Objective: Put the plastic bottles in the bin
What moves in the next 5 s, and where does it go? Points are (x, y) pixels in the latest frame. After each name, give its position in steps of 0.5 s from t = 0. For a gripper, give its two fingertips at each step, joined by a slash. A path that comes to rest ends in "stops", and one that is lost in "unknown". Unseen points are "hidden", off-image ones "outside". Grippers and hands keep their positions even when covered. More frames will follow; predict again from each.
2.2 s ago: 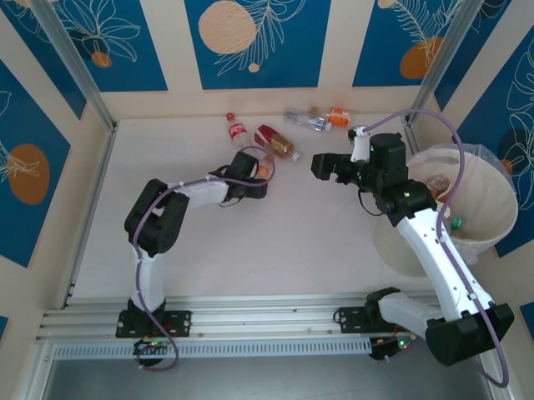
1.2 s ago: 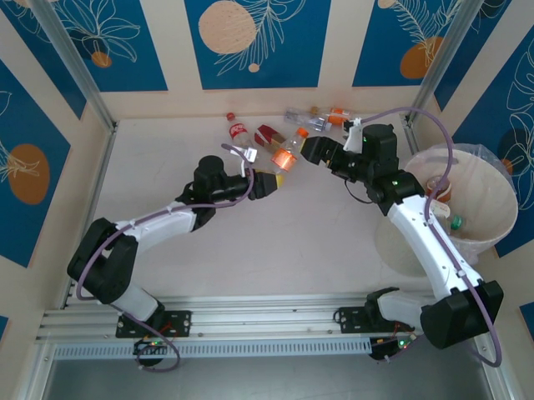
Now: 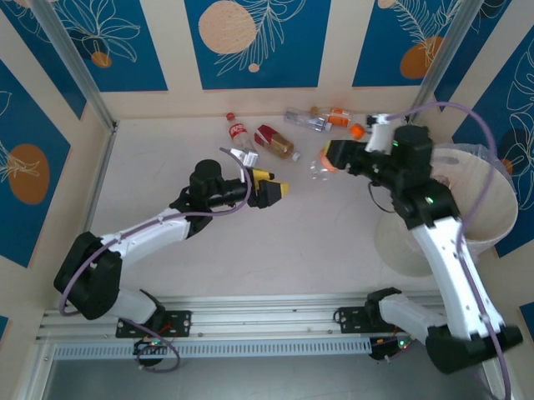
clear bottle with orange cap: (335, 154) (435, 161) (444, 179) (435, 212) stops
red and gold labelled bottle: (276, 143) (276, 143) (276, 143) (276, 143) (276, 143) (276, 143) (276, 143) (281, 152) (288, 163) (291, 169) (294, 167)
robot's left gripper: (275, 177)/(288, 186) (270, 179)/(286, 188) (272, 179)/(288, 187) (264, 176)/(283, 182) (226, 185)/(252, 180) (205, 194)/(231, 184) (195, 201)/(220, 189) (194, 204)/(219, 192) (196, 207)/(221, 195) stops
robot's right gripper: (328, 144)/(342, 145) (435, 139)/(457, 147) (438, 151)/(468, 175) (391, 132)/(427, 146) (292, 138)/(321, 135) (275, 140)/(300, 132) (270, 144)/(293, 137) (277, 151)/(292, 148) (283, 171)/(305, 168) (274, 161)/(298, 156) (281, 160)/(297, 156)

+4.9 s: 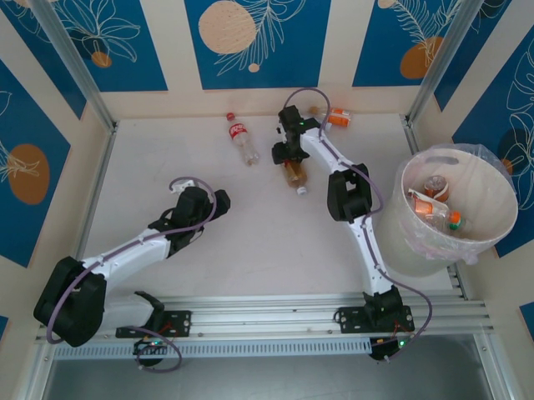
red and gold labelled bottle: (293, 170) (300, 155) (324, 159) (374, 158) (448, 161) (482, 198) (481, 201) (478, 213) (476, 217) stops
robot's left gripper: (197, 208)/(221, 196) (202, 210)/(226, 198) (216, 206)/(239, 197) (225, 206)/(248, 196) (227, 203)/(249, 194) (233, 196)/(255, 187) (234, 198)/(256, 189) (236, 194)/(259, 185) (236, 167)/(262, 160) (231, 156)/(256, 148) (239, 159)/(257, 154)
robot's right gripper: (279, 159)/(295, 155) (283, 138)/(301, 133) (301, 136)/(322, 131) (364, 122)/(389, 122) (464, 128)/(491, 142) (494, 165)/(522, 191) (480, 168)/(511, 195) (451, 168)/(482, 194) (387, 149)/(419, 162) (338, 166)/(366, 166) (338, 171)/(367, 169)

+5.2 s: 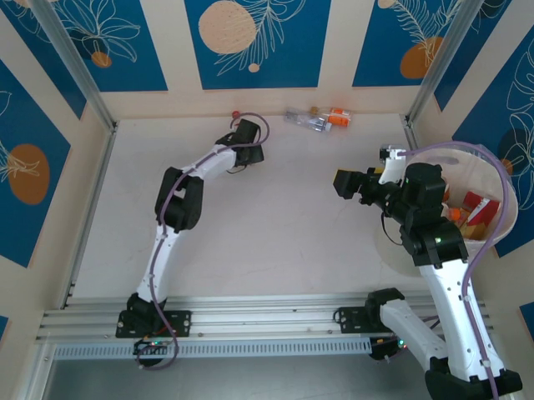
cola bottle with red cap: (244, 139) (249, 144) (266, 146) (290, 148) (295, 157) (300, 164) (332, 160) (403, 149) (445, 156) (445, 174) (444, 178)
robot's left gripper: (241, 158)/(256, 155) (241, 174)/(255, 172) (262, 174)/(272, 174) (279, 180)/(284, 186) (284, 189)/(287, 197) (285, 191)/(287, 201) (279, 189)/(287, 204) (272, 182)/(286, 195) (268, 179)/(284, 191) (271, 181)/(288, 191) (273, 180)/(288, 189)
robot's right gripper: (338, 170)/(368, 169) (334, 166)/(361, 165) (316, 154)/(338, 159) (306, 139)/(323, 148) (310, 124)/(319, 131) (316, 126)/(321, 129) (337, 126)/(344, 127) (439, 117)/(452, 118) (507, 123)/(520, 131) (477, 147)/(486, 154) (477, 157)/(491, 173)

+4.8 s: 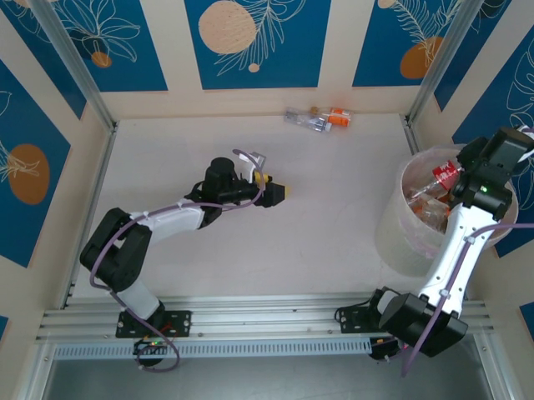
clear bottle with orange cap: (436, 210) (431, 208) (427, 206) (424, 205) (424, 206) (425, 207) (427, 208) stops
clear bottle with white cap: (307, 121) (307, 121) (307, 121) (307, 121) (307, 121) (307, 121) (307, 121) (300, 118) (296, 118) (295, 118) (289, 122)
white bin with plastic liner: (448, 208) (445, 206) (442, 203) (440, 202) (440, 202) (440, 202) (442, 202) stops
robot's left gripper: (273, 179)/(288, 188) (273, 180)/(289, 189) (273, 179)/(289, 186) (269, 178)/(286, 184) (248, 178)/(269, 177) (218, 186)/(241, 179) (202, 190)/(226, 181) (209, 189)/(234, 181) (220, 183)/(244, 176) (222, 184)/(245, 177) (227, 179)/(249, 171)
robot's right gripper: (480, 147)/(488, 156) (465, 159)/(492, 187) (435, 165)/(458, 194) (429, 150)/(452, 177) (333, 133)/(360, 138) (282, 122)/(309, 122) (298, 116)/(322, 117) (299, 122)/(320, 123) (292, 126)/(314, 123) (297, 121)/(320, 117) (286, 127)/(306, 116)

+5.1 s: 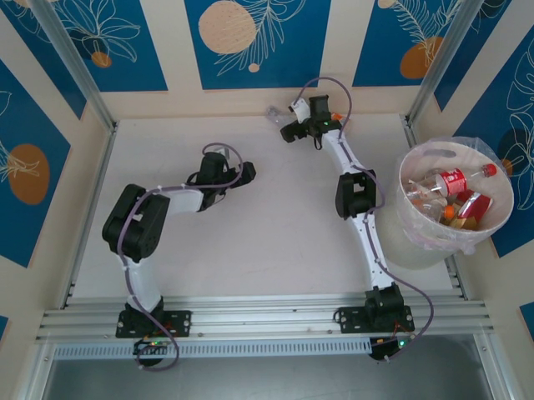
clear bottle with white cap: (287, 123) (279, 127) (285, 105) (353, 112) (432, 145) (427, 159) (432, 164) (435, 167) (436, 169) (438, 174) (439, 174)
robot's left gripper: (229, 176)/(251, 169) (233, 178)/(254, 170) (231, 177)/(252, 170) (245, 167)/(266, 166) (247, 167)/(267, 165) (247, 167)/(267, 166) (247, 169)/(267, 168) (247, 172)/(267, 170) (247, 172)/(267, 171) (247, 173)/(267, 172) (243, 174)/(264, 171)
robot's right gripper: (284, 130)/(304, 118) (276, 136)/(286, 127) (281, 125)/(292, 117) (342, 121)/(360, 117) (435, 156)/(450, 168) (422, 148)/(448, 174) (394, 119)/(418, 138) (414, 143)/(438, 167) (424, 120)/(449, 144) (416, 136)/(439, 158) (339, 117)/(369, 122)

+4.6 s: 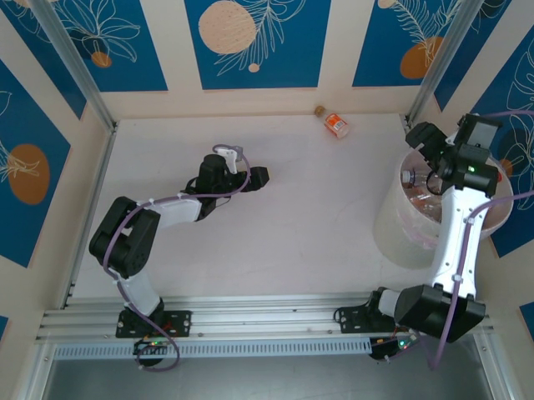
orange-labelled bottle with gold cap: (333, 123) (333, 123) (333, 123) (332, 123) (331, 123) (330, 124) (327, 124) (321, 124) (314, 116) stops
robot's left gripper: (247, 173)/(267, 172) (241, 174)/(262, 170) (235, 176)/(256, 171) (235, 179)/(256, 174) (234, 179)/(256, 175) (235, 178)/(256, 174) (256, 162)/(274, 151) (257, 164)/(275, 153) (257, 164)/(275, 153) (257, 170)/(275, 159) (257, 171)/(275, 160)
robot's right gripper: (416, 135)/(440, 157) (322, 119)/(352, 121) (300, 120)/(327, 117) (312, 122)/(337, 120) (316, 122)/(341, 121) (301, 129)/(325, 127) (321, 117)/(346, 116) (307, 136)/(330, 133) (305, 131)/(329, 129) (307, 132)/(331, 131) (311, 128)/(335, 122)

